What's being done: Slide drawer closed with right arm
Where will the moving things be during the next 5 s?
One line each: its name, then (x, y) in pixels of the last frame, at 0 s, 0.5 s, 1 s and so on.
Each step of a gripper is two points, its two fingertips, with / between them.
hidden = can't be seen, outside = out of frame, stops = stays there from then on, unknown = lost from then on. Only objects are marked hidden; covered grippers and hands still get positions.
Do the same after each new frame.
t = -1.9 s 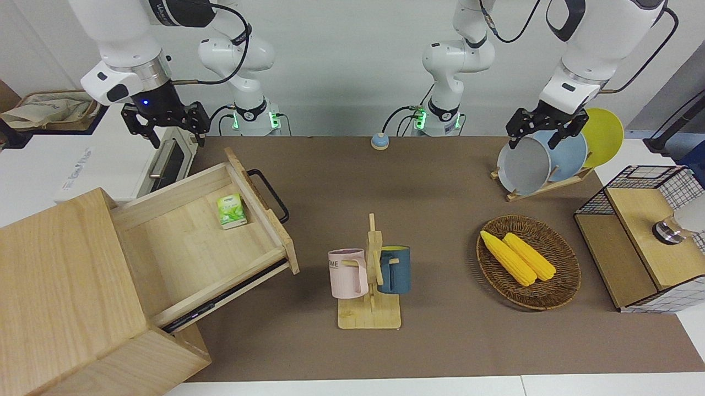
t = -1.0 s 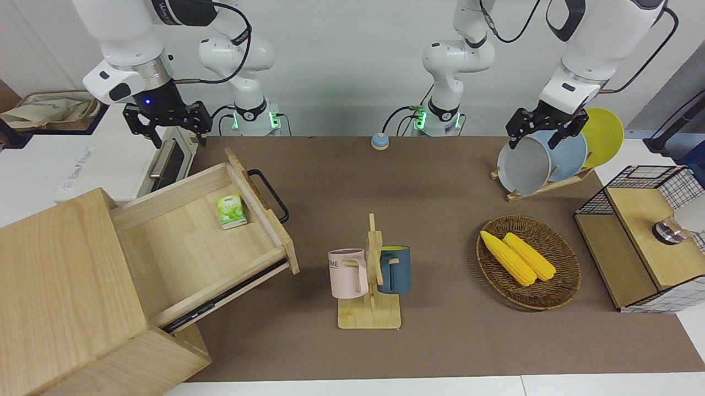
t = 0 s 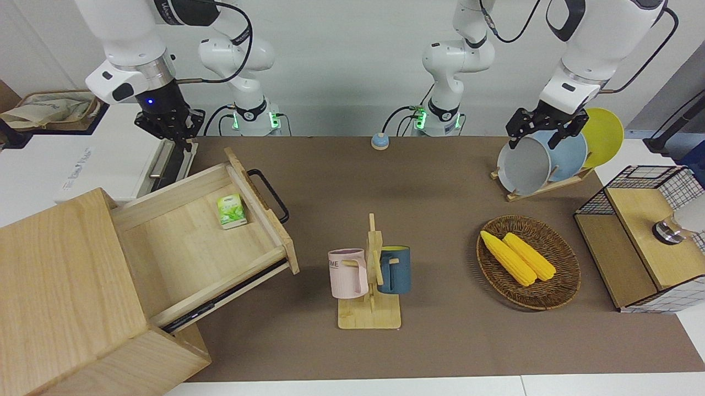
robot's right gripper: (183, 149)/(189, 148) (186, 148)/(186, 148) (184, 132)/(185, 132) (198, 120)/(199, 120) (250, 111)/(251, 111) (279, 114)/(280, 114) (301, 150)/(301, 150) (304, 177)/(304, 177) (298, 194)/(298, 194) (292, 200)/(292, 200) (283, 208)/(283, 208)

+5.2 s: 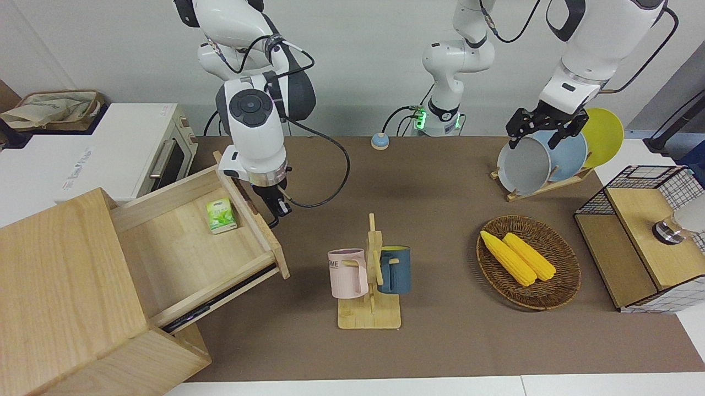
wooden drawer with black handle: (193, 243) (171, 254) (146, 267) (122, 279) (102, 289) (86, 297) stops
small green box: (221, 216) (199, 226) (174, 238) (150, 250) (136, 257) hidden hidden hidden hidden hidden hidden
robot's right gripper: (276, 212)/(276, 212) (255, 219)/(255, 219) (232, 228)/(233, 229) (209, 231)/(209, 232) (191, 236)/(192, 237) (172, 245)/(172, 245) (172, 245)/(172, 246) (209, 239)/(209, 239) (239, 181)/(239, 181) (215, 148)/(215, 148) (197, 149)/(201, 149)

